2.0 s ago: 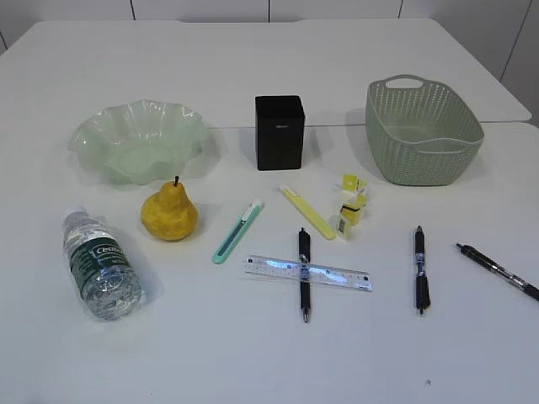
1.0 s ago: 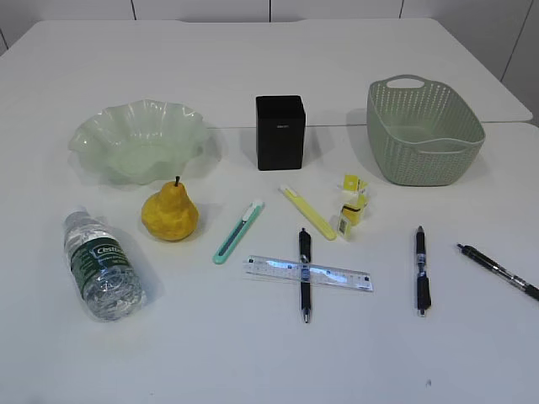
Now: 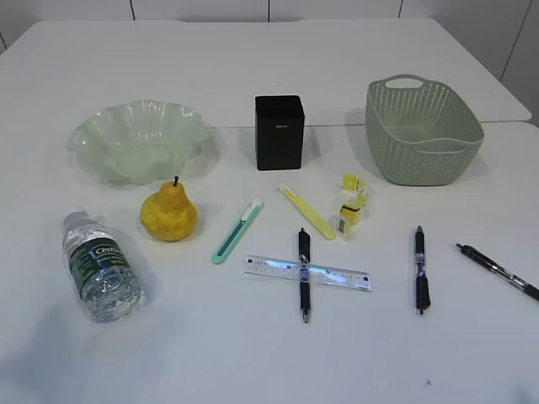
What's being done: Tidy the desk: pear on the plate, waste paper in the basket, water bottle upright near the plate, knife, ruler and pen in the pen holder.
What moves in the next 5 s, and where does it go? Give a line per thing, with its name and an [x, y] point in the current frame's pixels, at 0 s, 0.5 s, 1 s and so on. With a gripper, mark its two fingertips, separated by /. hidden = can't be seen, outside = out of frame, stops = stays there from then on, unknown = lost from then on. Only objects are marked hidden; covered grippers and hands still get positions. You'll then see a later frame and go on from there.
robot's left gripper: outside outside outside/[39, 84] [113, 121]/[152, 127] [141, 157]/[178, 161] [155, 180]/[190, 182] [160, 196]/[194, 198] [160, 195]/[193, 197] [156, 195]/[181, 199] [153, 196]/[171, 199] [151, 196]/[166, 199]

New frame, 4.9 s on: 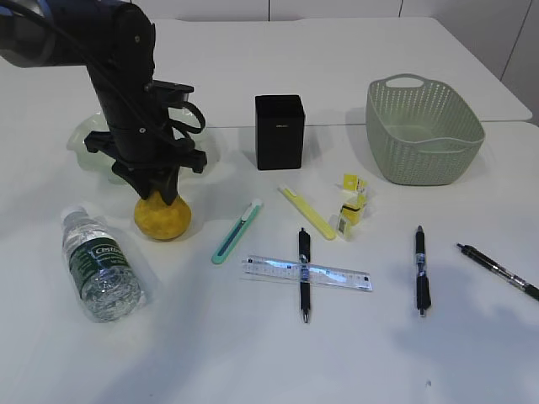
yellow pear: [163, 213] [162, 215] [138, 161] [115, 108] [111, 108] [134, 142] [141, 151] [146, 150] stops
robot's left gripper: [151, 196]/[165, 199] [153, 195]/[168, 198] [148, 168]/[164, 169] [125, 67]/[141, 69] [96, 91]/[110, 91] [124, 130]/[137, 130] [132, 138]/[144, 137] [124, 138]/[151, 135] [110, 90]/[146, 86] [78, 39]/[119, 37] outside/[35, 39]

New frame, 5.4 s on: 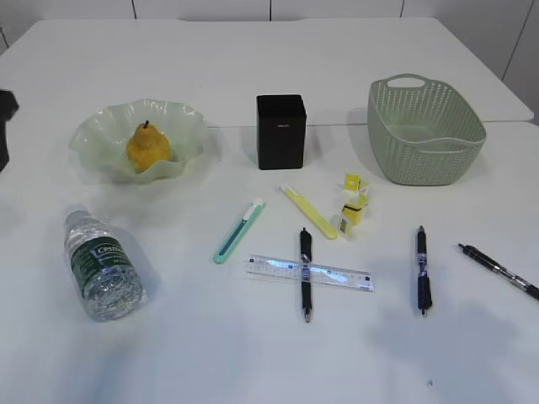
crumpled yellow waste paper: [352, 206] [352, 206] [352, 206] [352, 206] [353, 206] [354, 207] [354, 207] [354, 208] [350, 204] [347, 201] [376, 166]
robot's left gripper: outside outside/[12, 218] outside/[19, 216] stops
robot's right gripper: outside [507, 154]/outside [386, 146]/[436, 151] [337, 178]/[376, 184] [345, 194]/[383, 198] [354, 193]/[391, 200] [345, 198]/[380, 205] [350, 197]/[374, 202] [356, 203]/[367, 206] [359, 194]/[359, 194] [350, 108]/[350, 108]

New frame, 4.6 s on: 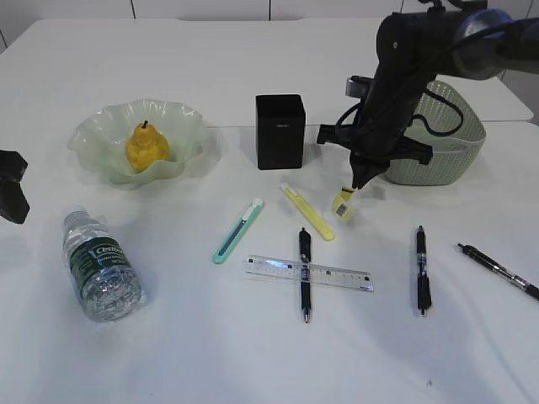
crumpled yellow waste paper: [346, 200] [383, 157] [420, 114] [431, 110] [441, 138] [436, 146] [435, 146] hidden hidden hidden hidden
robot's left gripper: outside/[17, 216] outside/[17, 216] outside/[16, 216] outside/[16, 216] outside/[18, 217] outside/[18, 217] outside/[16, 218] outside/[14, 221] outside/[17, 224] outside/[26, 213] [13, 219]/[60, 207]
robot's right gripper: [358, 183]/[358, 183] [355, 86]/[355, 86] [436, 61]/[436, 61] [447, 91]/[447, 91] [428, 101]/[461, 105] [400, 87]/[434, 93] [402, 60]/[440, 67] [385, 116]/[426, 116] [417, 205]/[461, 197] [462, 217]/[510, 206] [464, 211]/[511, 198]

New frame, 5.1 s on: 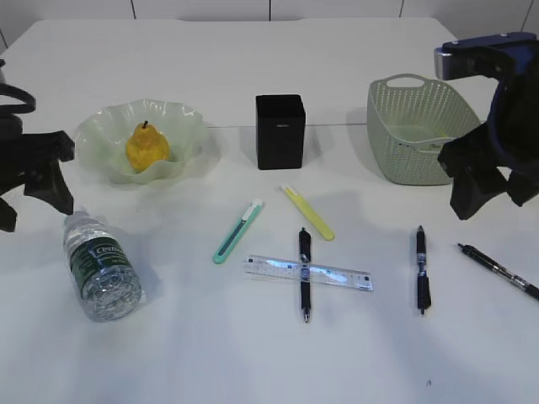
clear water bottle with green label: [100, 267] [100, 267] [100, 267] [100, 267] [99, 268] [93, 270] [92, 271] [79, 270] [51, 267] [21, 258] [14, 255]
robot's left gripper: [18, 222]/[65, 207] [24, 218]/[83, 191] [47, 252]/[99, 226] [53, 258]/[104, 237] [61, 261]/[109, 239] [68, 269]/[114, 247] [74, 266]/[108, 250] [74, 267]/[106, 252] [33, 250]/[69, 245] [1, 243]/[40, 241] outside/[36, 238]

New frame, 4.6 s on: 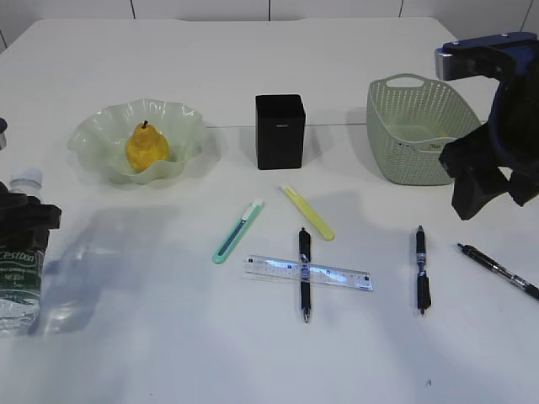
clear water bottle with green label: [18, 257] [14, 254] [10, 252] [6, 244] [4, 228] [12, 218] [18, 209] [63, 183] [113, 150] [149, 132] [163, 139]
robot's left gripper: [0, 241]/[39, 238] outside/[36, 239] outside/[28, 240] outside/[19, 239] outside/[9, 235] outside/[18, 228] [4, 193]/[25, 221] [66, 161]/[85, 188] [117, 125]/[137, 151] [156, 109]/[177, 129] [166, 115]/[186, 130]
robot's right gripper: [465, 210]/[512, 197] [463, 211]/[511, 198] [463, 210]/[510, 197] [462, 210]/[509, 197] [459, 207]/[506, 194] [459, 206]/[506, 194] [457, 205]/[504, 192] [457, 205]/[504, 192] [457, 204]/[504, 191] [455, 202]/[502, 189] [453, 201]/[499, 189]

